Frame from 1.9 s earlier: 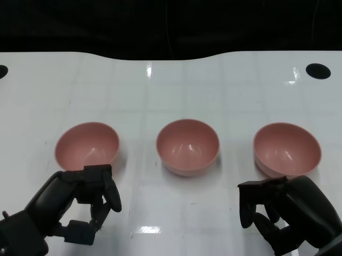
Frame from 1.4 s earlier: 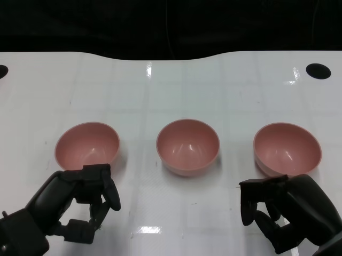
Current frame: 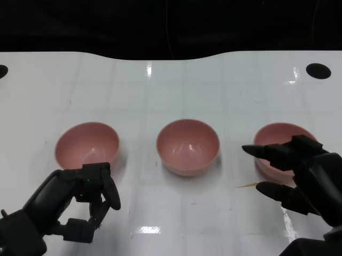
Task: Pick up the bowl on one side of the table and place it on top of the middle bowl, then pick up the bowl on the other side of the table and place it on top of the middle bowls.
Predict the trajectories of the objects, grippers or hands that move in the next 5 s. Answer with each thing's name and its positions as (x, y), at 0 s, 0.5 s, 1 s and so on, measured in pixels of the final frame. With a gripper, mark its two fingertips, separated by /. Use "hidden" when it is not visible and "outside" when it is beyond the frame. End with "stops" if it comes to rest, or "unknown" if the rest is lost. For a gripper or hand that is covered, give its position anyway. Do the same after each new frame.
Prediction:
pink bowl: (287, 151) (287, 151) (287, 151) (287, 151) (287, 149) (288, 146) (267, 130) (231, 112) (196, 118) (193, 130) (190, 141)
left gripper: (117, 209)/(108, 201) (117, 212)/(108, 203) (117, 213)/(108, 204) (117, 212)/(108, 203) (118, 212)/(109, 203) (119, 212)/(110, 203) (120, 211)/(111, 203) (122, 211)/(113, 203) (125, 212)/(115, 204) stops
right gripper: (242, 147)/(256, 186) (254, 138)/(264, 190) (262, 133)/(270, 193) (263, 137)/(272, 190) (265, 146)/(273, 185) (268, 156)/(273, 180) (253, 136)/(256, 161) (222, 118)/(224, 146) (190, 126)/(197, 153) (185, 137)/(195, 163) (180, 148)/(193, 173)

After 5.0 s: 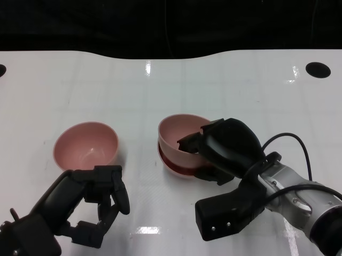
left gripper: (127, 214)/(117, 205) (126, 213)/(117, 205) (126, 212)/(117, 204) (126, 211)/(116, 203) (126, 211)/(116, 203) (125, 211)/(115, 203) (124, 210)/(115, 202) (120, 197)/(110, 199) (114, 170)/(102, 195) (108, 144)/(94, 190) (107, 136)/(92, 189)
right gripper: (180, 148)/(193, 173) (174, 144)/(191, 175) (168, 139)/(189, 177) (169, 134)/(192, 180) (185, 136)/(206, 189) (205, 160)/(225, 200) (226, 198)/(244, 202) (244, 220)/(259, 205) (249, 222)/(261, 208) (255, 224)/(264, 210) (256, 224)/(264, 211)

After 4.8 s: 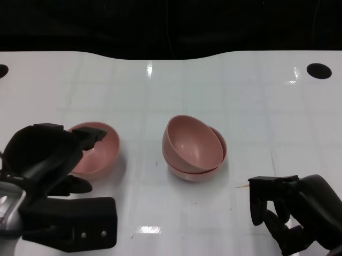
pink bowl: (192, 143) (192, 143) (192, 143) (192, 143) (192, 143) (192, 143) (192, 143) (192, 143) (192, 142) (190, 139) (189, 136)
pink bowl: (87, 150) (87, 150) (83, 151) (88, 136) (92, 112) (119, 94) (164, 83) (179, 94) (187, 111) (189, 119) (190, 126)
pink bowl: (194, 153) (194, 153) (194, 153) (194, 153) (194, 153) (194, 153) (194, 153) (194, 151) (193, 149) (191, 146) (188, 143)
left gripper: (106, 132)/(92, 188) (108, 142)/(92, 190) (102, 161)/(87, 188) (106, 143)/(95, 170) (109, 117)/(98, 149) (132, 103)/(119, 135) (174, 93)/(157, 124) (187, 105)/(168, 129) (191, 123)/(173, 139) (194, 132)/(177, 145) (197, 138)/(180, 150)
right gripper: (256, 224)/(265, 211) (255, 225)/(263, 211) (253, 225)/(262, 212) (251, 225)/(261, 212) (251, 225)/(260, 212) (250, 226)/(259, 213) (249, 227)/(258, 215) (248, 228)/(257, 215) (247, 229)/(256, 216) stops

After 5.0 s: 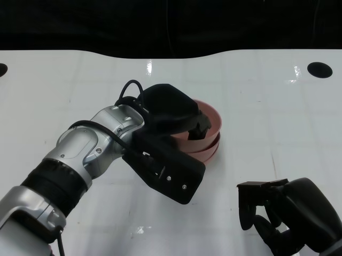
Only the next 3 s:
left gripper: (197, 138)/(180, 150) (209, 128)/(182, 153) (206, 120)/(177, 155) (201, 113)/(171, 157) (172, 133)/(149, 161) (136, 176)/(115, 172) (113, 199)/(106, 195)

